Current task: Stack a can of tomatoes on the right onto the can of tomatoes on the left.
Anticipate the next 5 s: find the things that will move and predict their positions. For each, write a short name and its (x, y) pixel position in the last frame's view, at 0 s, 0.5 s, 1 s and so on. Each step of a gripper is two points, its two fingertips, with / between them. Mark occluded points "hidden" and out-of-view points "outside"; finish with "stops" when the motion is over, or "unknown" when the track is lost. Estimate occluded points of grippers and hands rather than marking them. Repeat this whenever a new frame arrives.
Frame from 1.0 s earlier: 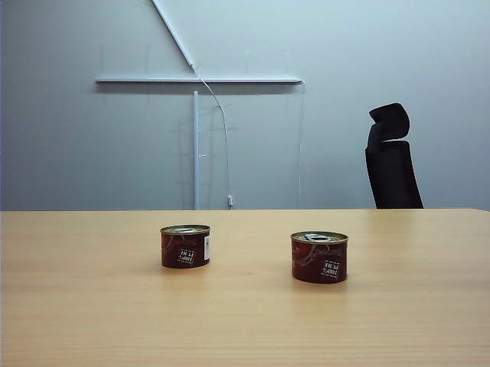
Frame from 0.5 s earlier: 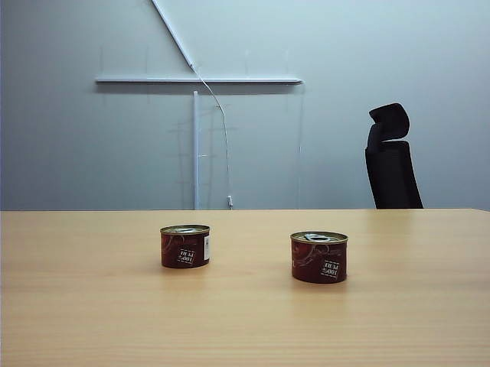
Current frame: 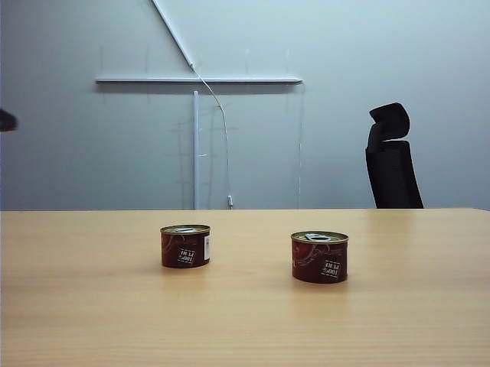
dark red tomato can: (319, 257) (319, 257) (319, 257) (319, 257) (306, 243) (213, 200) (183, 206) (187, 214) stops
robot's left gripper: (14, 123)/(14, 123) (27, 166)/(27, 166) (27, 166)/(27, 166) (27, 167)/(27, 167) (27, 167)/(27, 167) (27, 166)/(27, 166) (27, 166)/(27, 166) (27, 165)/(27, 165) (27, 165)/(27, 165) outside outside
robot's right gripper: outside (477, 52)/(479, 54) (345, 222)/(390, 219) (303, 243)/(348, 237) (284, 237)/(310, 235) (187, 176)/(215, 180) (159, 192)/(189, 193) (164, 207)/(193, 206) (154, 205)/(201, 202) outside/(213, 12) outside

